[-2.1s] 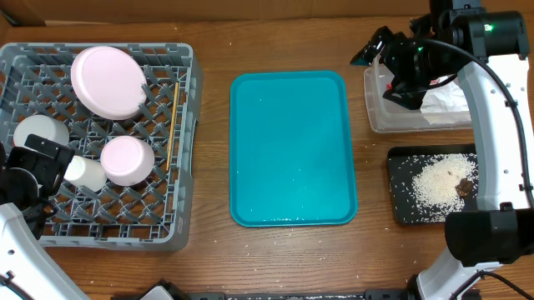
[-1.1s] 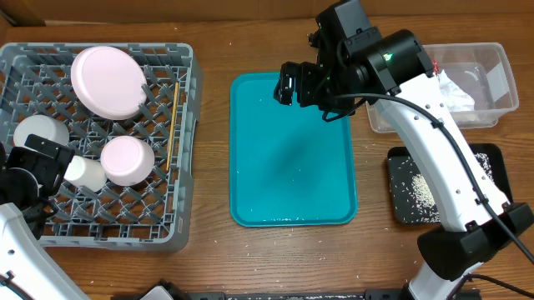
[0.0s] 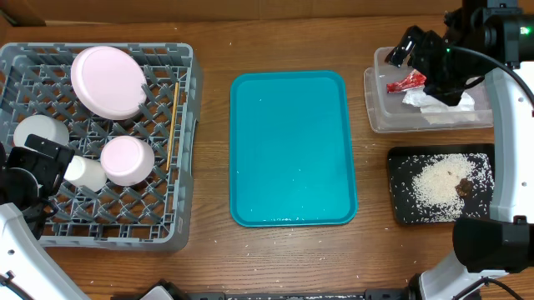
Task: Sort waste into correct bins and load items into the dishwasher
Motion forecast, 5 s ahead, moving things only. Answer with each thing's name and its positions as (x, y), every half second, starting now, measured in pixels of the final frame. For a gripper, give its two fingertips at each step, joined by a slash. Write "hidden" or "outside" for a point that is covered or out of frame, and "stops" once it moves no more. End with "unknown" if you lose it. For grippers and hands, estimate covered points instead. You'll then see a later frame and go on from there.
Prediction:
robot's right gripper: (386, 61)/(423, 88) (395, 39)/(433, 65) (402, 23)/(441, 49) (401, 35)/(440, 61) (401, 37)/(440, 63) (399, 39)/(438, 65) (399, 29)/(438, 55) (399, 29)/(438, 55) (399, 29)/(438, 55) (399, 29)/(438, 55) (400, 24)/(437, 51)

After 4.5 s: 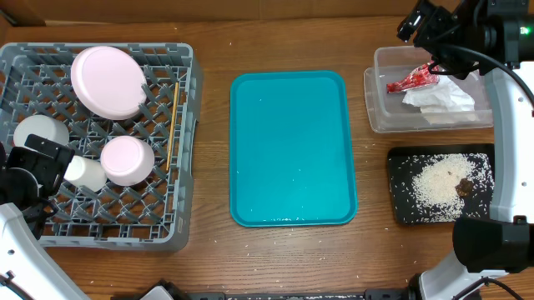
robot's right gripper: (399, 29)/(438, 55) (400, 24)/(437, 51) (383, 31)/(417, 60) (357, 77)/(393, 100) (385, 52)/(422, 78) (429, 71)/(471, 101) (424, 109)/(468, 138) (384, 106)/(424, 129) (387, 142)/(433, 155) (402, 189)/(452, 194) (396, 197)/(445, 199)

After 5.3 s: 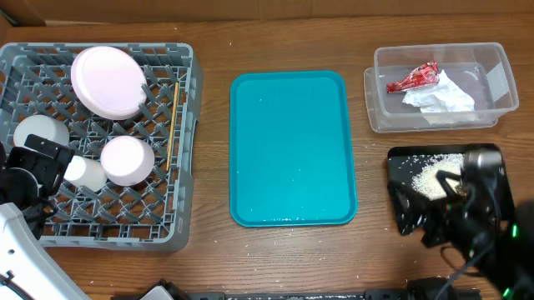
robot's left gripper: (45, 212)/(67, 158) (45, 211)/(67, 158) (45, 211)/(67, 158) (45, 211)/(67, 158) (45, 211)/(67, 158) (45, 211)/(67, 158) (42, 217)/(65, 163) (74, 189)/(116, 155) (135, 175)/(178, 162) (152, 185)/(193, 178) (147, 177)/(190, 173)
robot's right gripper: (390, 182)/(436, 173) (373, 184)/(415, 166) (371, 177)/(413, 159) (392, 166)/(436, 163) (399, 167)/(443, 168) stops

